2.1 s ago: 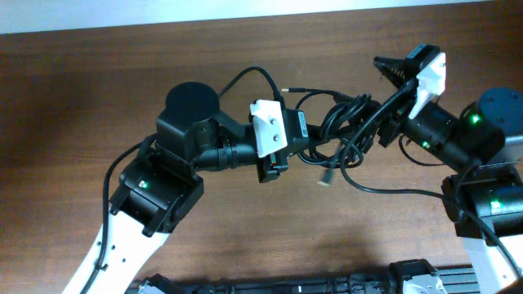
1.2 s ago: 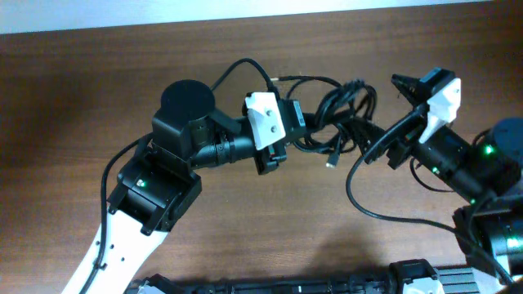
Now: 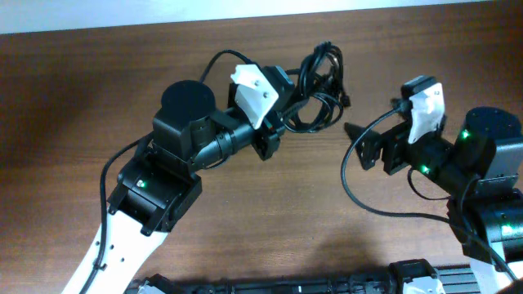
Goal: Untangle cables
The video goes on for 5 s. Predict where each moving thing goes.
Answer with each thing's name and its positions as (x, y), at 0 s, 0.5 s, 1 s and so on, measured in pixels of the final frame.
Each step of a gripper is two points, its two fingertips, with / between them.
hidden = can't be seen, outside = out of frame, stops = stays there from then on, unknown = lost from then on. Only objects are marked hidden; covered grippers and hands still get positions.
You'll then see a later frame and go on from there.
tangled black cable bundle: (317, 88) (318, 87) (329, 98) (341, 96) (345, 85) (343, 79) (340, 76) (340, 75) (333, 83) (316, 91) (261, 122)
robot's left gripper: (305, 97)/(305, 97) (306, 95)/(306, 96) (320, 109)/(321, 110) (301, 88)/(328, 143) (301, 89)/(324, 142) (299, 102)/(323, 115) (320, 105)/(336, 112) (327, 106)/(327, 106) (324, 103)/(324, 104) (297, 113)/(297, 113) (221, 85)/(221, 100)
robot's right gripper: (347, 125)/(389, 102) (327, 144)/(354, 102) (331, 131)/(335, 121) (341, 113)/(341, 112) (347, 105)/(347, 105) (352, 83)/(352, 83) (348, 87)/(348, 87) (349, 85)/(349, 85) (352, 87)/(352, 87) (349, 89)/(349, 89) (358, 82)/(358, 82)

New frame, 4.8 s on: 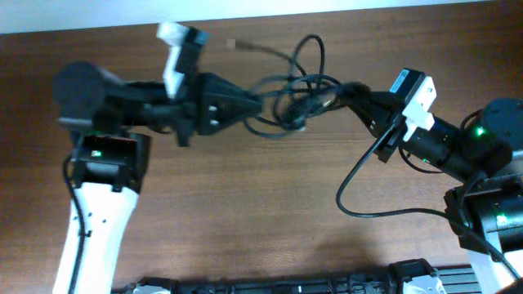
tangled black cable bundle: (300, 96) (203, 161) (203, 161) (203, 161) (203, 161) (203, 161) (209, 167) (245, 129) (277, 117) (287, 116) (298, 116)
robot's left gripper: (259, 105)/(259, 105) (219, 94)/(219, 94) (215, 63)/(218, 69) (169, 137)/(203, 137) (163, 175)/(202, 168) (177, 187)/(199, 176) (190, 176)/(190, 176) (220, 114)/(220, 114) (286, 105)/(286, 106) (304, 108)/(304, 108) (287, 95)/(287, 95)
robot's right gripper: (345, 92)/(345, 92) (356, 84)/(356, 84) (339, 109)/(366, 83) (337, 112)/(370, 84) (335, 107)/(369, 83) (335, 107)/(369, 83) (335, 108)/(368, 84) (324, 145)/(349, 114) (322, 158)/(342, 119) (330, 145)/(335, 136) (334, 135)/(364, 101)

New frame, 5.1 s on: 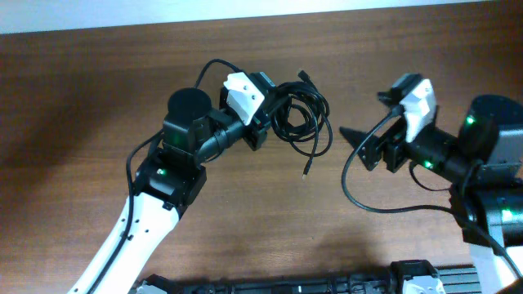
tangled black cable bundle: (300, 116) (311, 125) (335, 140) (340, 133) (358, 124) (342, 131) (331, 152) (327, 168) (328, 174) (323, 160) (310, 138)
robot's left gripper: (285, 94)/(285, 94) (297, 99)/(297, 99) (326, 119)/(326, 119) (329, 118)/(330, 119) (295, 112)/(301, 122) (261, 93)/(288, 116) (251, 107)/(270, 139) (277, 115)/(283, 154) (308, 130)/(308, 175) (311, 141)/(311, 141) (280, 105)/(280, 105)
robot's right gripper: (344, 127)/(379, 96) (338, 139)/(365, 104) (344, 126)/(355, 112) (365, 107)/(365, 107) (398, 97)/(398, 97) (364, 109)/(365, 108) (347, 132)/(347, 131) (344, 150)/(344, 150) (344, 155)/(344, 154) (343, 156)/(343, 155) (343, 145)/(343, 145)

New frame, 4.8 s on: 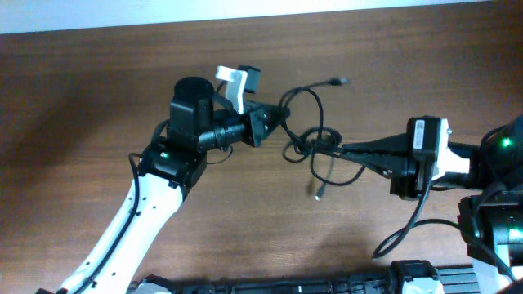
tangled black cable bundle: (315, 140) (302, 134) (336, 185) (329, 179) (328, 186) (329, 193) (336, 204) (329, 189) (323, 175) (321, 175) (327, 188)
robot's left gripper: (286, 110)/(286, 110) (267, 110)/(267, 110) (238, 105)/(246, 71) (256, 95)/(273, 120) (303, 115)/(308, 165) (322, 132)/(320, 184) (342, 153)/(335, 200) (342, 171)/(342, 171) (278, 99)/(278, 99) (282, 98)/(299, 95) (269, 91)/(302, 97)
robot's right gripper: (343, 149)/(343, 148) (344, 140)/(344, 139) (344, 142)/(344, 142) (343, 150)/(343, 150) (344, 154)/(344, 154) (344, 157)/(344, 157) (344, 160)/(344, 160) (344, 161)/(344, 161) (344, 161)/(344, 161) (344, 161)/(344, 160) (346, 137)/(346, 137)

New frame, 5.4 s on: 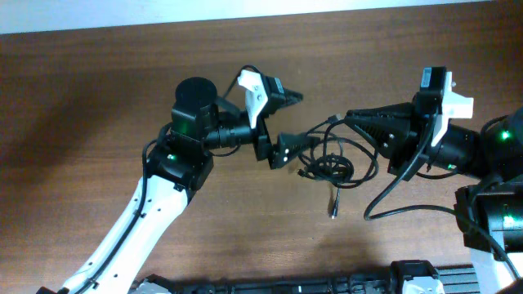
tangled black cable bundle: (335, 162) (333, 174) (333, 164) (336, 173) (322, 141) (312, 115) (310, 109) (321, 114) (330, 114) (335, 109) (348, 104)
robot's left gripper: (304, 100)/(318, 142) (308, 115)/(310, 162) (316, 127)/(309, 178) (334, 161)/(333, 164) (328, 124)/(328, 124) (302, 90)/(302, 90) (302, 85)/(302, 85) (325, 101)/(325, 101) (311, 92)/(311, 92) (253, 77)/(263, 74) (293, 88)/(308, 100)
robot's right gripper: (347, 116)/(347, 115) (348, 114)/(348, 114) (347, 117)/(347, 117) (346, 125)/(346, 125) (343, 127)/(358, 89) (354, 103)/(383, 105) (333, 107)/(347, 123) (332, 116)/(336, 124) (335, 118)/(335, 118) (354, 105)/(354, 105) (371, 95)/(371, 94)

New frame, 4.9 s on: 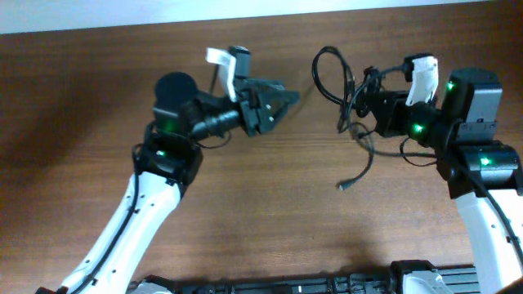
tangled black cable bundle: (350, 105) (338, 104) (320, 109) (320, 106) (320, 106) (318, 108) (315, 110) (315, 110) (317, 110) (316, 115) (315, 120)
robot's left gripper: (284, 85)/(298, 96) (307, 89)/(326, 98) (264, 98)/(283, 99) (260, 86)/(302, 116) (321, 103)/(340, 151) (326, 103)/(341, 142) (331, 109)/(339, 130) (334, 114)/(337, 123) (335, 115)/(335, 115) (325, 102)/(325, 102) (314, 106)/(314, 106)
robot's right gripper: (369, 96)/(369, 96) (352, 104)/(352, 103) (351, 96)/(351, 96) (353, 99)/(353, 99) (351, 101)/(351, 101) (348, 103)/(348, 103) (346, 105)/(346, 105) (345, 106)/(345, 106) (345, 103)/(345, 105) (345, 93)/(346, 102) (336, 108)/(343, 94)

